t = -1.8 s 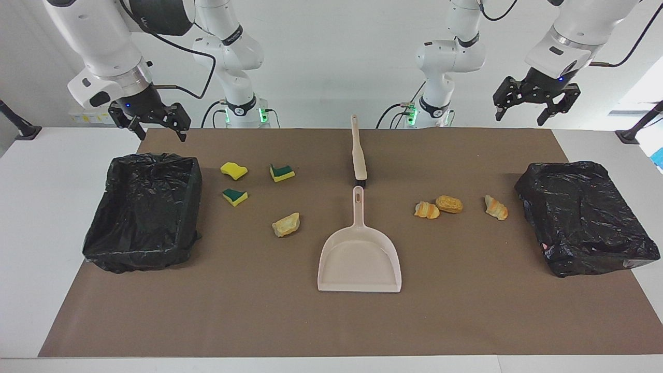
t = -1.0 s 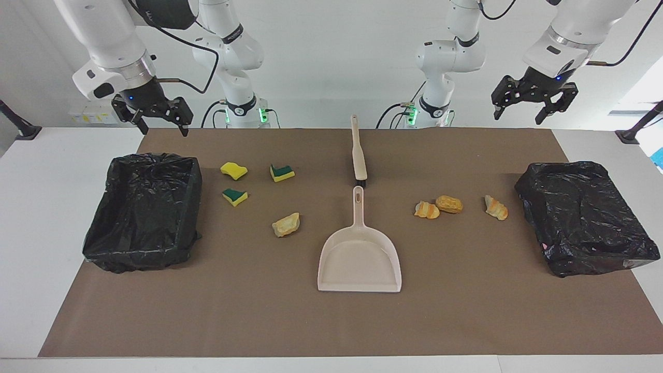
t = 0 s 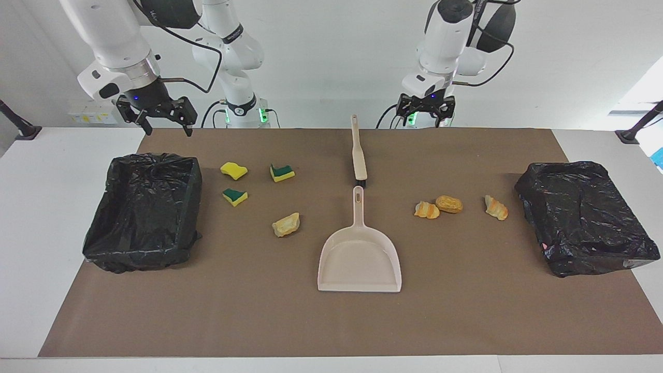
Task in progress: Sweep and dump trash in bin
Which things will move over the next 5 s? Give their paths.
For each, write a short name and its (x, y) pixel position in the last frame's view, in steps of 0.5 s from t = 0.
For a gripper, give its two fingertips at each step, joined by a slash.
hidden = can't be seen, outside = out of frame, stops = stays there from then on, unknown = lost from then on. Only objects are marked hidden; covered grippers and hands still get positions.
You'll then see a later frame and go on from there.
beige dustpan: (358, 255) (358, 255) (358, 255) (358, 255) (358, 255) (358, 255) (358, 255) (358, 255) (358, 255) (356, 255) (347, 248)
beige hand brush: (358, 156) (358, 156) (358, 156) (358, 157) (371, 161) (411, 171) (467, 184) (504, 191) (492, 192) (478, 192) (475, 190)
small striped croissant: (496, 208) (496, 208) (496, 208) (496, 208) (496, 208) (496, 208) (496, 208) (495, 208) (484, 208) (468, 209) (457, 210)
robot's left gripper: (406, 124)/(436, 125) (362, 129)/(388, 130) (344, 131)/(366, 131) (347, 135)/(357, 135) (357, 135)/(364, 134) (390, 145)/(397, 143) (446, 160)/(452, 156) (483, 162)/(490, 159) (484, 161)/(492, 159) (457, 162)/(464, 161) (462, 154)/(470, 153)
robot's right gripper: (152, 133)/(189, 134) (151, 133)/(188, 134) (149, 133)/(186, 134) (149, 133)/(186, 134) (177, 144)/(214, 142) (219, 173)/(254, 169) (285, 186)/(317, 184) (333, 205)/(363, 203) (351, 209)/(372, 207) (354, 210)/(364, 209) (327, 207)/(337, 204)

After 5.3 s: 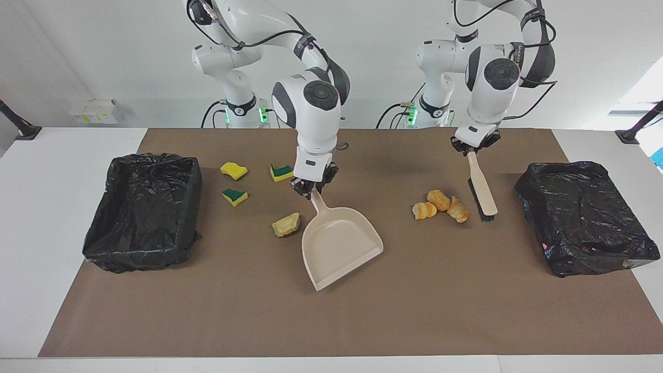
beige dustpan: (339, 239) (338, 213) (344, 210) (352, 212) (359, 213) (356, 211) (351, 207) (352, 202) (354, 201) (352, 203) (343, 205)
beige hand brush: (481, 188) (492, 188) (479, 196) (433, 198) (384, 193) (401, 177) (421, 168) (402, 179) (383, 182) (385, 180) (403, 172)
small striped croissant: (424, 210) (424, 210) (424, 210) (391, 211) (352, 212) (344, 209) (340, 205) (339, 201) (342, 200) (341, 202) (334, 203)
oval bread roll: (438, 200) (438, 200) (438, 200) (426, 195) (412, 189) (412, 189) (405, 190) (387, 194) (372, 196) (369, 198) (366, 200)
small striped croissant: (457, 210) (457, 210) (457, 210) (417, 208) (368, 205) (359, 202) (355, 198) (354, 193) (355, 192) (353, 193) (349, 195)
robot's left gripper: (465, 154)/(473, 153) (474, 156)/(482, 154) (457, 167)/(464, 166) (403, 172)/(410, 172) (365, 164)/(372, 164) (389, 141)/(396, 139) (407, 137)/(413, 134) (385, 156)/(391, 154) (361, 154)/(368, 153) (370, 151)/(376, 149) (388, 141)/(395, 140)
robot's right gripper: (309, 198)/(318, 194) (296, 191)/(300, 183) (306, 204)/(307, 195) (309, 213)/(308, 204) (314, 218)/(313, 209) (312, 216)/(312, 208) (303, 208)/(302, 200) (306, 203)/(305, 195) (307, 207)/(307, 199) (305, 208)/(305, 200) (293, 206)/(294, 198)

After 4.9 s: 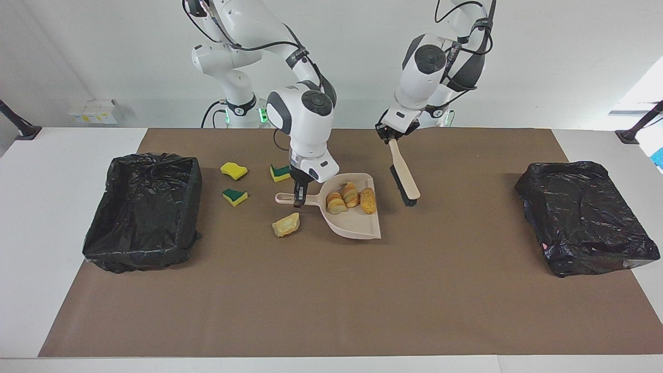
beige dustpan: (345, 205) (337, 205) (281, 197) (190, 189) (121, 178) (114, 180) (111, 181) (107, 183) (132, 189) (198, 204) (219, 216)
beige hand brush: (403, 173) (402, 168) (379, 146) (369, 138) stops
small striped croissant: (336, 203) (327, 203) (273, 193) (184, 183) (117, 171) (118, 175) (124, 179) (152, 185) (162, 188) hidden (162, 188)
oval bread roll: (368, 200) (360, 201) (307, 193) (219, 185) (153, 179) (167, 195) (173, 201) (164, 205) stops
small striped croissant: (350, 195) (343, 195) (290, 184) (204, 174) (139, 165) (140, 172) (144, 177) (169, 185) (178, 188) hidden (178, 188)
robot's left gripper: (386, 142)/(394, 141) (376, 125)/(383, 124) (361, 117)/(368, 117) (359, 115)/(365, 115) (360, 117)/(366, 117) (358, 125)/(374, 124) (374, 131)/(401, 131) (423, 124)/(456, 126) (467, 117)/(502, 118) (495, 124)/(532, 126) (500, 123)/(537, 125)
robot's right gripper: (296, 207)/(297, 199) (264, 199)/(265, 190) (194, 194)/(197, 184) (116, 181)/(122, 171) (52, 162)/(60, 153) (44, 156)/(51, 147) (44, 158)/(50, 149) (31, 157)/(37, 147) (77, 162)/(86, 154) (157, 166)/(168, 161) (230, 172)/(241, 171)

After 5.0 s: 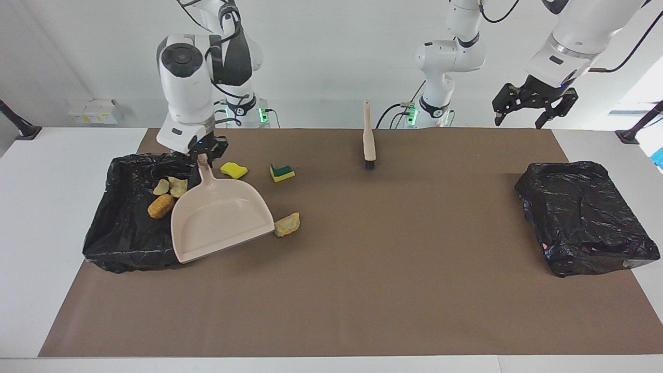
beige dustpan: (218, 216) (258, 222) (331, 227) (365, 234) (366, 240) stops
robot's left gripper: (500, 123)/(537, 125) (500, 123)/(538, 125) (500, 123)/(538, 126) (499, 123)/(537, 126) (499, 123)/(537, 126) (484, 136)/(522, 140) (432, 160)/(466, 167) (389, 182)/(419, 187) (367, 190)/(395, 195) (368, 194)/(396, 198) (369, 199)/(390, 202)
robot's right gripper: (226, 172)/(237, 170) (290, 180)/(301, 180) (341, 185)/(352, 185) (369, 192)/(379, 193) (356, 190)/(385, 194) (335, 178)/(364, 183) (332, 136)/(360, 141) (339, 110)/(364, 113) (346, 109)/(369, 111) (353, 117)/(376, 119) (356, 122)/(374, 123)

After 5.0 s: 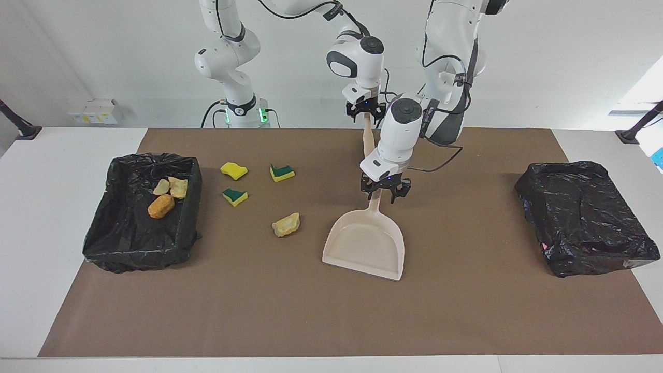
beige dustpan: (366, 240) (368, 240) (378, 235) (389, 209) (389, 200) (380, 196) (374, 189) (374, 187) stops
beige hand brush: (369, 140) (361, 140) (346, 138) (311, 148) (270, 155) (230, 156) (220, 160) (239, 176) (267, 187) (287, 186) (338, 185)
yellow sponge piece: (234, 170) (234, 170) (234, 170) (234, 170) (234, 170) (234, 170) (236, 170) (257, 173) (280, 174) (288, 175) (305, 177)
green and yellow sponge piece: (235, 197) (235, 197) (235, 197) (235, 197) (235, 197) (235, 197) (236, 197) (252, 199) (280, 201) (301, 203) (356, 205)
green and yellow sponge piece: (282, 173) (282, 173) (282, 173) (282, 173) (282, 173) (282, 173) (282, 173) (283, 173) (295, 172) (300, 169) (306, 164)
robot's left gripper: (369, 199)/(390, 202) (375, 199)/(385, 201) (389, 194)/(399, 197) (423, 174)/(431, 181) (424, 177)/(429, 185) (414, 176)/(418, 184) (409, 172)/(412, 179) (410, 170)/(412, 178) (410, 170)/(412, 177) (410, 164)/(413, 172) (407, 163)/(411, 170)
robot's right gripper: (356, 122)/(375, 123) (360, 122)/(367, 122) (349, 118)/(356, 120) (328, 125)/(334, 129) (287, 135)/(292, 140) (247, 131)/(252, 136) (231, 135)/(237, 138) (241, 150)/(248, 151) (276, 162)/(283, 162) (321, 166)/(328, 166) (347, 161)/(354, 160)

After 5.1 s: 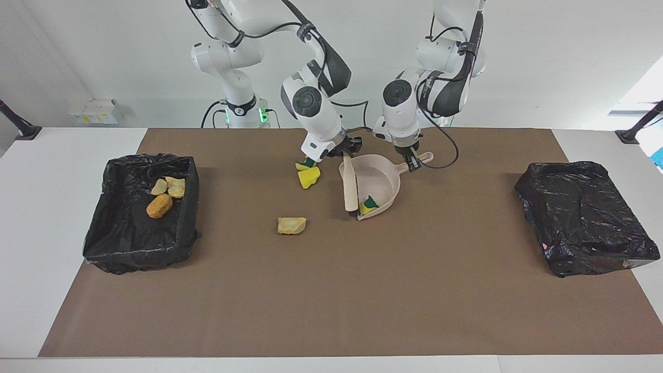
beige dustpan: (375, 183) (376, 188) (376, 187) (375, 187) (375, 188) (378, 188) (388, 190) (388, 190) (386, 187) (380, 182) (376, 174)
beige hand brush: (350, 184) (315, 181) (285, 190) (262, 198) (306, 196) (310, 201) (318, 216) (347, 194) (339, 178) (315, 161) (304, 145)
green and yellow sponge piece: (369, 205) (371, 209) (370, 208) (370, 207) (370, 208) (375, 209) (391, 212) (391, 212) (385, 209) (375, 203) (366, 195)
pale yellow chunk: (291, 225) (291, 225) (291, 225) (291, 225) (334, 226) (336, 226) (344, 223) (367, 204) (369, 195) (358, 192) (348, 187)
robot's right gripper: (344, 158)/(351, 156) (303, 152)/(311, 150) (263, 165)/(271, 164) (253, 175)/(260, 173) (290, 176)/(296, 172) (285, 177)/(292, 174) (292, 208)/(298, 204) (327, 180)/(333, 176) (329, 154)/(336, 153) (312, 126)/(319, 128) (319, 110)/(324, 114)

